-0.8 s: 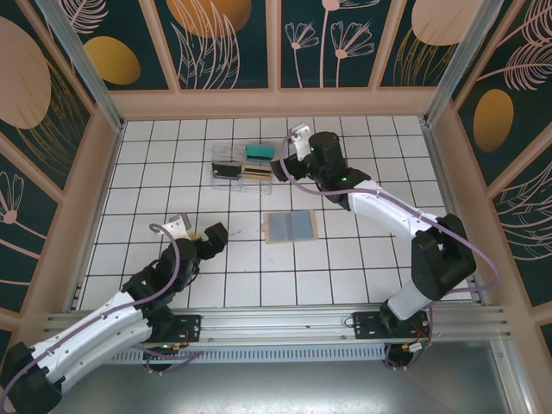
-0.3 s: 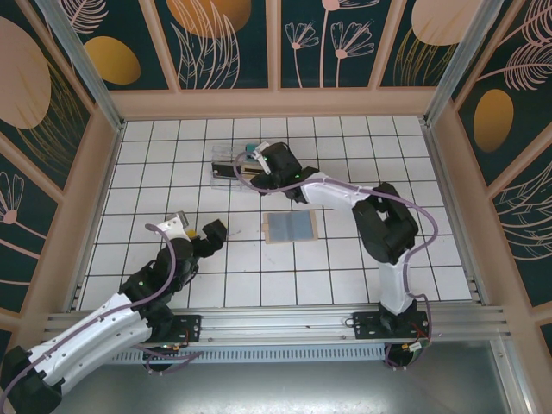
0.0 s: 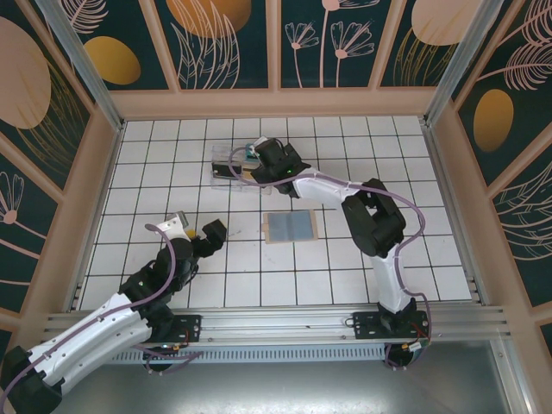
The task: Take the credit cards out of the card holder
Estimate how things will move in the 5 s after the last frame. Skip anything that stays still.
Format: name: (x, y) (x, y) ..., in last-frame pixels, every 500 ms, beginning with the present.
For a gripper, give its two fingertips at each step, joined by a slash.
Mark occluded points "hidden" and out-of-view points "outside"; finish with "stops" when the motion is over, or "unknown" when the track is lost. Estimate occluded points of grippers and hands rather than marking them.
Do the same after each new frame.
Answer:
robot's left gripper: (194, 230)/(219, 221) (194, 230)/(219, 221) (202, 232)/(227, 224) (242, 230)/(255, 227) (266, 232)/(272, 231) (279, 231)/(283, 230) (283, 231)/(289, 231) (231, 203)/(259, 195) (152, 205)/(181, 188) (126, 202)/(154, 187) (138, 196)/(168, 185)
robot's right gripper: (263, 170)/(285, 153) (266, 172)/(290, 155) (292, 164)/(321, 161) (316, 209)/(325, 210) (316, 224)/(322, 225) (315, 228)/(320, 229) (313, 228)/(321, 229) (323, 199)/(347, 202) (353, 184)/(384, 190) (384, 180)/(412, 192) (377, 181)/(406, 188)

